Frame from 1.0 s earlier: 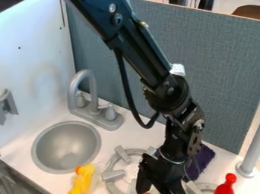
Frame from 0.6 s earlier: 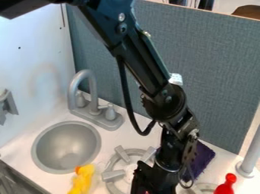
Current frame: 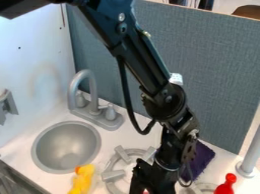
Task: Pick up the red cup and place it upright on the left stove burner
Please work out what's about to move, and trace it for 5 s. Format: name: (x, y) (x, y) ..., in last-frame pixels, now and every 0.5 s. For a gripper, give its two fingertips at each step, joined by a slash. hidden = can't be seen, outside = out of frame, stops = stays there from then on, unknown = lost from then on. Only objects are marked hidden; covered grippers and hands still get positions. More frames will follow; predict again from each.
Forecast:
red plastic cup: (147, 192) (147, 192) hidden hidden hidden hidden (139, 192) (129, 166) (129, 163) (133, 161) (133, 161)
black robot gripper: (133, 192)/(163, 192) (136, 192)/(166, 192) (140, 192)/(169, 192) (140, 192)/(167, 192) (141, 192)/(161, 192) (142, 192)/(155, 192) (143, 192)/(149, 192) (132, 173)/(137, 175) (133, 171)/(137, 173) (138, 168)/(142, 171) (137, 168)/(141, 171)

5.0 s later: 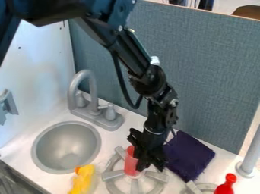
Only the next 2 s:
red plastic cup: (133, 161) (133, 162) (129, 165) (132, 164) (135, 163)
black robot gripper: (137, 168)/(141, 171) (137, 171)/(141, 173) (123, 162)/(140, 181) (129, 162)/(147, 183) (136, 162)/(155, 185)

